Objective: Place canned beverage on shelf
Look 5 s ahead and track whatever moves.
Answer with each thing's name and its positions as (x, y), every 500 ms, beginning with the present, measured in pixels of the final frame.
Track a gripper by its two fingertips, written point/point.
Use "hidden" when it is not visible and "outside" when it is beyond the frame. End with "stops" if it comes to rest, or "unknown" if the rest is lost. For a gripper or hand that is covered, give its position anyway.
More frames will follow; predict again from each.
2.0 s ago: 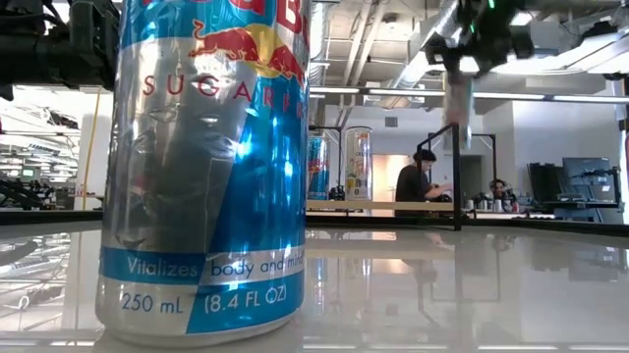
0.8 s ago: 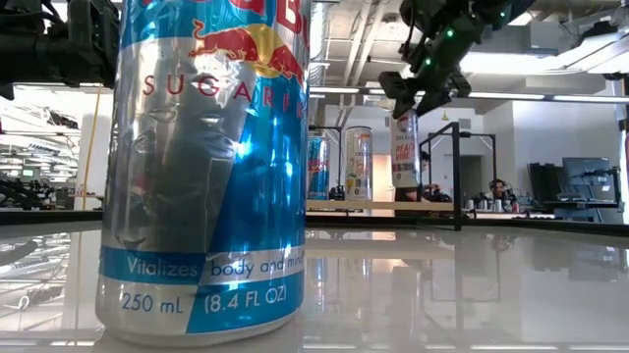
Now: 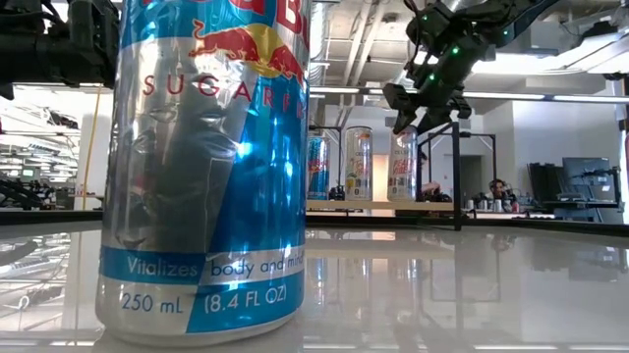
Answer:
silver Diet Coke can: hidden hidden hidden hidden hidden hidden hidden hidden hidden (523, 132) (374, 108)
robot's left gripper: (189, 69)/(180, 49) (189, 69)/(180, 49) (189, 69)/(180, 49) (190, 78)/(180, 56) (189, 86)/(167, 47) (188, 98)/(165, 61) (187, 101)/(164, 66) (187, 101)/(165, 67) (187, 101)/(165, 67) (187, 101)/(164, 73) (188, 100)/(163, 79)
robot's right gripper: (396, 131)/(413, 133) (394, 131)/(418, 133) (387, 102)/(410, 106) outside/(364, 22) outside outside outside outside outside (527, 75)/(547, 89) (366, 56)/(383, 72)

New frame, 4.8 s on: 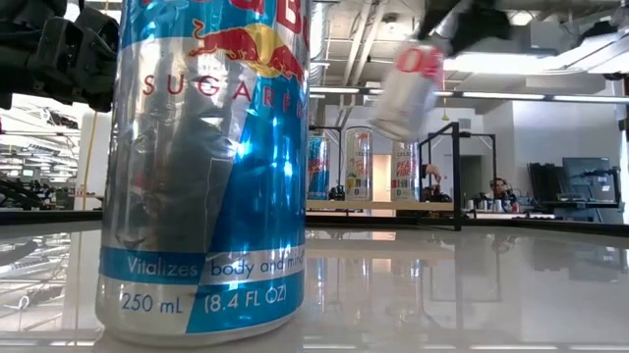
silver Diet Coke can: (408, 92) (322, 131) (313, 163) (313, 163) (313, 163) (313, 163) hidden hidden hidden hidden hidden
robot's left gripper: (188, 101)/(163, 78) (188, 99)/(163, 80) (188, 99)/(163, 81) (188, 99)/(163, 81) (187, 103)/(162, 86) (187, 106)/(163, 90) stops
robot's right gripper: (417, 43)/(434, 63) (321, 91)/(336, 103) (311, 127)/(324, 132) (308, 124)/(327, 132) (337, 92)/(357, 97) (357, 145)/(367, 146) (334, 164)/(334, 164) (297, 166)/(297, 166) (286, 152)/(286, 153) (287, 149)/(287, 149) (283, 148)/(283, 148)

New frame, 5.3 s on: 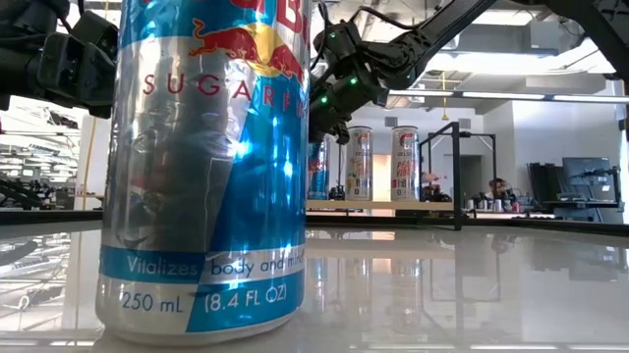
blue Red Bull Sugarfree can: (207, 147) (207, 147) (207, 147) (207, 147) (207, 147) (207, 147) (207, 147) (207, 147) (207, 147) (209, 142) (226, 109)
robot's left gripper: (187, 108)/(164, 93) (187, 108)/(164, 93) (186, 111)/(162, 98) (187, 107)/(164, 90) (185, 111)/(159, 93) (188, 99)/(162, 86) (189, 80)/(165, 73) stops
robot's right gripper: (281, 141)/(281, 141) (278, 139)/(278, 139) (298, 86)/(299, 87) outside outside outside outside outside outside outside outside

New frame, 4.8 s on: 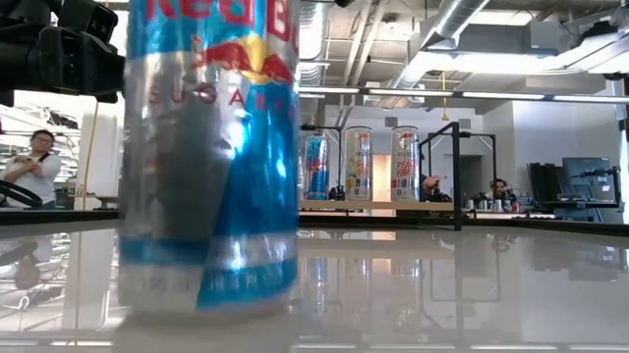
blue Red Bull Sugarfree can: (211, 135) (249, 69) (297, 119) (309, 142) (312, 157) (311, 156) (312, 162) stops
robot's right gripper: outside (251, 2)/(258, 15) (293, 89)/(299, 93) (301, 111)/(309, 113) (307, 125)/(316, 126) (305, 129)/(315, 130) (304, 133)/(315, 134) (303, 129)/(316, 130) (304, 92)/(315, 94) (380, 90)/(383, 101) outside

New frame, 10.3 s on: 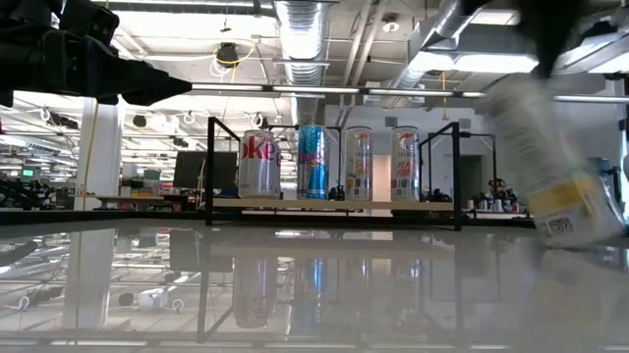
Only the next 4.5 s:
white and yellow Celsius can: (550, 163) (450, 213) (456, 213) (462, 214) (428, 214) (389, 214) (315, 145) (240, 37) (242, 10) (241, 5)
robot's left gripper: (189, 83)/(167, 77) (189, 82)/(167, 78) (189, 83)/(167, 77) (189, 82)/(167, 77) (189, 82)/(167, 77) (189, 82)/(167, 77) (189, 82)/(166, 76) (167, 28)/(103, 6) outside (229, 7)/outside
robot's right gripper: (552, 82)/(548, 88) (441, 94)/(448, 99) (465, 174)/(476, 163) (478, 218)/(491, 204) (434, 222)/(454, 224) (428, 252)/(456, 258) (312, 144)/(334, 171) (249, 25)/(269, 64) outside/(254, 15) outside/(251, 14)

